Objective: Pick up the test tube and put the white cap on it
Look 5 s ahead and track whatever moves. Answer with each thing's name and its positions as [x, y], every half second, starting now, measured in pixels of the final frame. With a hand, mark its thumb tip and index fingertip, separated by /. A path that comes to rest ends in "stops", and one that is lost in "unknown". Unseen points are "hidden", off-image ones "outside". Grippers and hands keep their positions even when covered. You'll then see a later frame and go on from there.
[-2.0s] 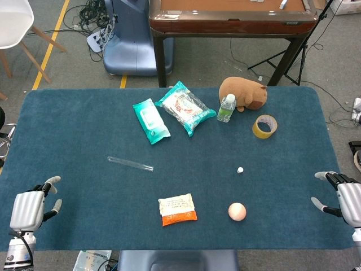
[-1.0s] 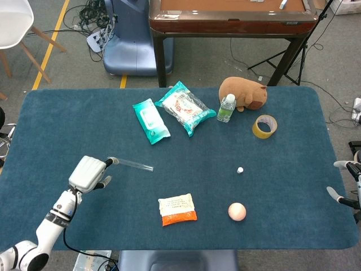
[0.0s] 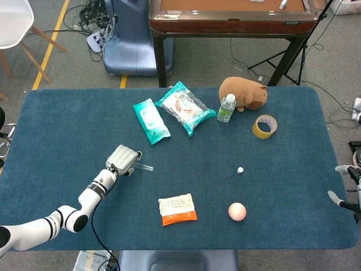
clear test tube: [131, 164] [131, 164] [130, 164] [130, 164] [133, 167] [135, 169] [135, 170] [133, 171] stops
left robot hand: [133, 169]/[139, 159] [132, 168]/[137, 160] [131, 168]/[135, 161] [132, 168]/[134, 161] [135, 171]/[137, 164] [137, 173]/[138, 166] [137, 174]/[137, 167] [135, 175]/[135, 168] stops
right robot hand: [328, 191]/[336, 169] [331, 193]/[338, 170] [332, 194]/[340, 172] [331, 194]/[339, 172] [316, 191]/[320, 172] [285, 182]/[286, 168] [260, 176]/[262, 164] [245, 173]/[246, 164] [240, 173]/[241, 166] stops

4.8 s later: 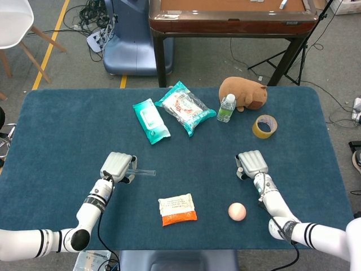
clear test tube: [131, 172] [131, 172] [130, 169] [141, 167] [154, 169] [160, 171] [160, 172] [159, 173] [158, 172] [153, 171] [145, 170]
small white cap: [240, 170] [241, 170] [233, 167] [207, 157] [194, 160] [187, 162] [184, 164] [183, 167] [182, 170] [176, 172] [168, 173]
left robot hand: [134, 175]/[134, 168] [133, 175]/[134, 168] [134, 173]/[134, 166] [144, 170]/[144, 163] [157, 173]/[157, 166] [162, 175]/[163, 168] [163, 175]/[164, 168] [164, 176]/[164, 169] [161, 176]/[161, 169] [152, 175]/[153, 168] [145, 174]/[146, 167]
right robot hand: [237, 172]/[239, 167] [237, 172]/[240, 167] [230, 168]/[232, 163] [203, 158]/[206, 154] [191, 161]/[193, 156] [184, 163]/[186, 158] [181, 165]/[183, 160] [179, 166]/[182, 162] [181, 165]/[185, 164] [197, 159]/[200, 158] [222, 156]/[226, 155]

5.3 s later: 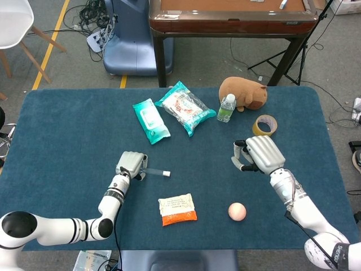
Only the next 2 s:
left robot hand: [144, 174]/[145, 167] [146, 175]/[149, 160] [129, 167]/[135, 145] [90, 172]/[93, 149] [65, 190]/[65, 167]
right robot hand: [232, 158]/[237, 158] [236, 157]/[240, 156] [264, 164]/[269, 164] [296, 176]/[296, 155] [309, 187]/[311, 164]

